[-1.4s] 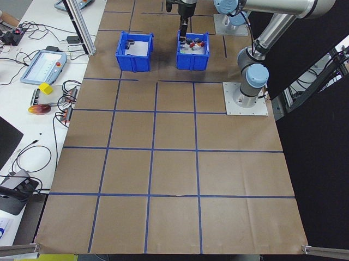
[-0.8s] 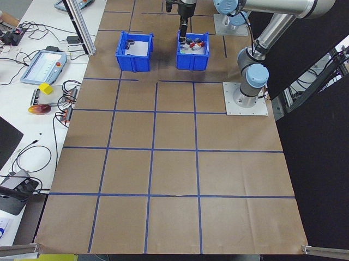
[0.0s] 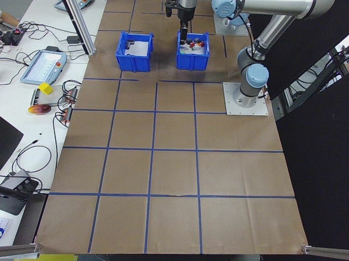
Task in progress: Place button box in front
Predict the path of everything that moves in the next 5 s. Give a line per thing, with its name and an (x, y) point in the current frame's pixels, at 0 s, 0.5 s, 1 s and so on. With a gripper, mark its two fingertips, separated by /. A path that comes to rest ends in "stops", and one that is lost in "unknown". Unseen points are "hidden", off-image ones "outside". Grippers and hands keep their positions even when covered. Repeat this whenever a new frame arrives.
blue bin with buttons: (193, 51) (193, 51) (193, 51) (193, 51) (193, 51) (193, 51) (192, 51) (188, 51) (184, 51) (169, 49) (153, 47)
blue bin with white liner: (135, 52) (135, 52) (135, 52) (135, 52) (135, 52) (135, 52) (134, 50) (129, 39) (125, 28) (131, 16) (139, 5)
left gripper: outside outside outside (139, 15)/(152, 17) (141, 27)/(154, 29) (144, 40)/(156, 41) (145, 46)/(156, 46) (141, 34)/(150, 34) (138, 22)/(143, 22) outside outside
right gripper: (183, 39)/(183, 45) (188, 40)/(194, 45) (194, 41)/(205, 45) (199, 42)/(213, 45) (200, 44)/(214, 46) (202, 46)/(214, 48) (202, 46)/(214, 48) (200, 45)/(209, 46) (198, 43)/(204, 44) (184, 41)/(189, 42) (168, 39)/(173, 40)

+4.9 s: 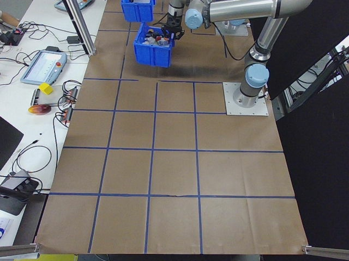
blue bin with buttons: (154, 47) (147, 47) (141, 48) (135, 48) stops
blue bin with white liner: (138, 5) (146, 4) (155, 3) (163, 1) (167, 4) (171, 8) (175, 13) (178, 22) (182, 31) (185, 40) (187, 43)
left gripper: outside outside outside outside outside outside outside (191, 16)/(196, 16) (194, 22)/(198, 22) (197, 30)/(202, 30) (197, 28)/(204, 28)
right gripper: (170, 39)/(174, 40) (162, 40)/(167, 41) (154, 40)/(159, 42) (146, 41)/(151, 42) (150, 38)/(158, 40) (154, 34)/(164, 38) (158, 31)/(169, 37) (165, 30)/(169, 36) (169, 30)/(169, 36) stops

